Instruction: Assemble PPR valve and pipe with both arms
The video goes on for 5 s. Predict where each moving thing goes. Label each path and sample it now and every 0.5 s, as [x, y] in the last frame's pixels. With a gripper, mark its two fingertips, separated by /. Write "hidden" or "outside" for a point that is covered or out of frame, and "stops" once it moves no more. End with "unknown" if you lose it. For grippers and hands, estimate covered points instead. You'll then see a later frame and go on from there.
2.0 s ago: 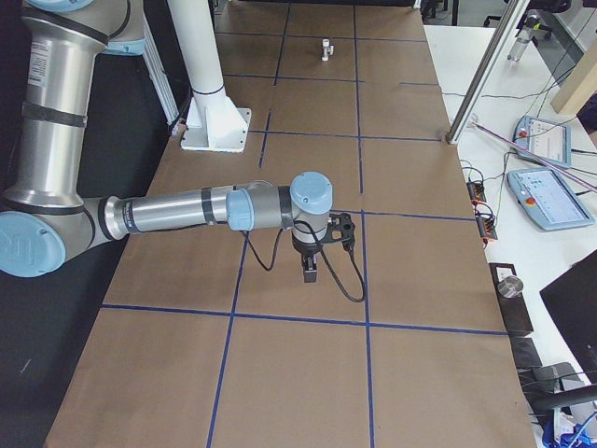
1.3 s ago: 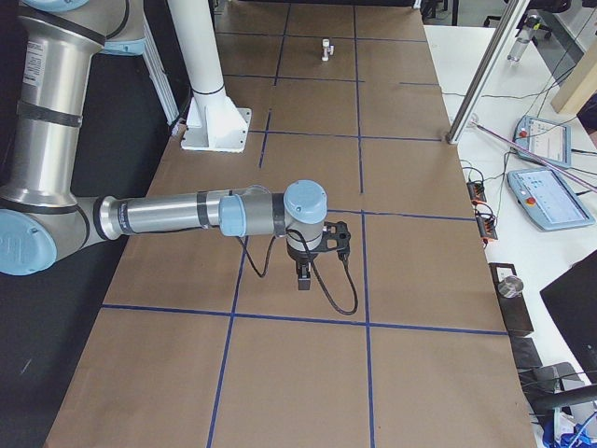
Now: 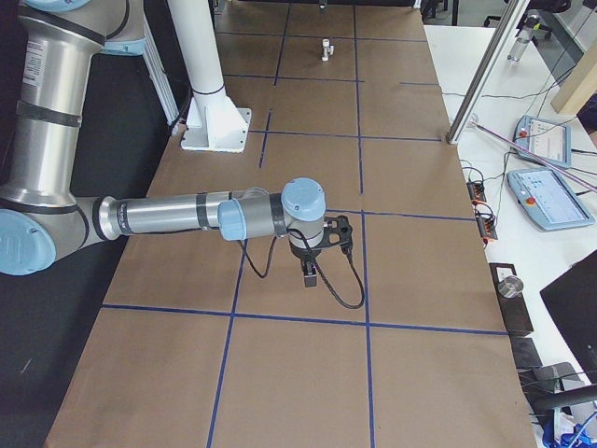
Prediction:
white PPR valve: [326, 49] [326, 49] [326, 49] [326, 49] [327, 49] [328, 49] [326, 66] [324, 83] [320, 100] [314, 118] [312, 122]
robot's left gripper: [321, 12]/[318, 18] [323, 31]/[323, 38] [325, 43]/[325, 50] [322, 47]/[323, 55] [321, 49]/[321, 57] [322, 52]/[322, 56] [330, 55]/[330, 58] [323, 80]/[323, 83] [312, 103]/[311, 108] [310, 119]/[309, 125] [307, 123]/[306, 129]

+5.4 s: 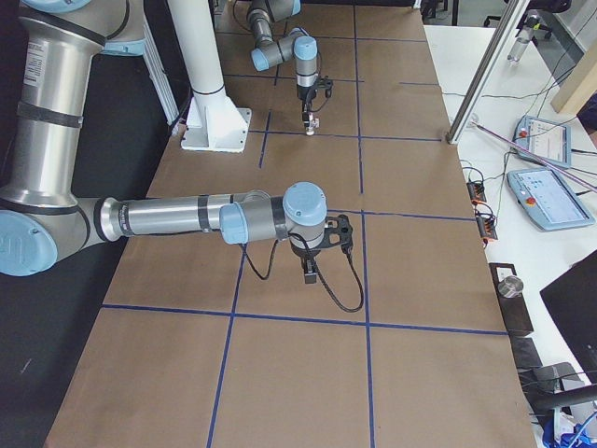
small metal pipe fitting: hidden hidden hidden hidden hidden hidden hidden [316, 248] [318, 241] [321, 230] [323, 195]
robot's left gripper: [307, 123]/[306, 129] [306, 124]/[305, 130] [306, 123]/[305, 130] [307, 121]/[305, 131] [308, 113]/[306, 123] [312, 93]/[310, 101] [315, 84]/[314, 92] [314, 82]/[313, 89] stops
robot's right gripper: [306, 245]/[310, 276] [306, 245]/[310, 276] [306, 245]/[310, 276] [306, 245]/[310, 276] [313, 235]/[315, 265] [320, 223]/[321, 249] [316, 223]/[318, 247] [316, 228]/[319, 250] [315, 236]/[317, 254] [316, 237]/[317, 244] [333, 179]/[333, 186]

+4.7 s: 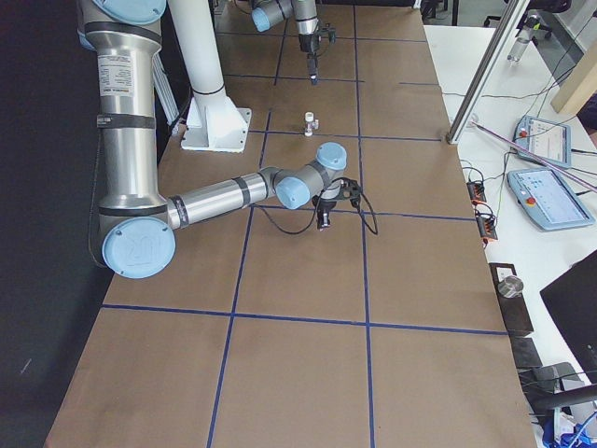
small metal pipe fitting: [322, 225] [323, 175] [324, 126] [320, 109] [313, 109] [310, 109] [310, 110] [309, 110] hidden hidden hidden
robot's left gripper: [314, 81]/[313, 88] [314, 77]/[313, 84] [313, 72]/[313, 80] [312, 68]/[311, 77] [312, 68]/[310, 76] [312, 68]/[311, 76] [312, 67]/[310, 76] [311, 67]/[310, 75] [312, 66]/[311, 74] [315, 59]/[314, 68] [322, 39]/[318, 48]
robot's right gripper: [320, 220]/[321, 227] [334, 151]/[334, 157] [329, 110]/[327, 116] [319, 104]/[316, 109] [313, 106]/[311, 111] [311, 108]/[309, 113] [311, 109]/[308, 114] [311, 109]/[307, 115] [313, 102]/[305, 118] [315, 109]/[306, 128] [317, 153]/[312, 174]

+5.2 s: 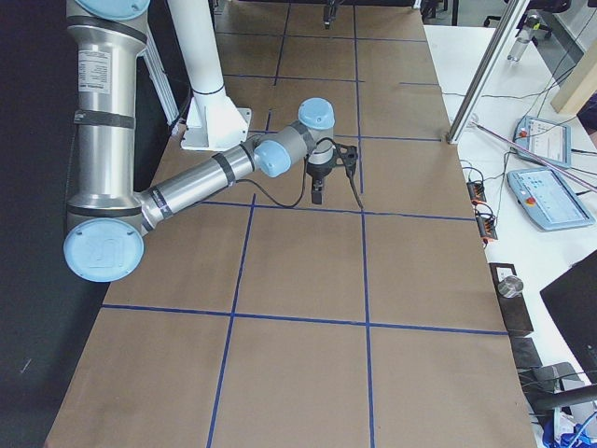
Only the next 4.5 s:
robot's left gripper: [329, 28]/[324, 36] [340, 6]/[334, 12] [336, 3]/[331, 8] stops
robot's right gripper: [321, 176]/[318, 200] [321, 236]/[326, 264] [317, 260]/[324, 290] [315, 263]/[322, 293] [313, 264]/[320, 294] [320, 267]/[327, 297] [321, 269]/[327, 300] [324, 272]/[330, 303] [326, 275]/[333, 306] [330, 275]/[337, 306]

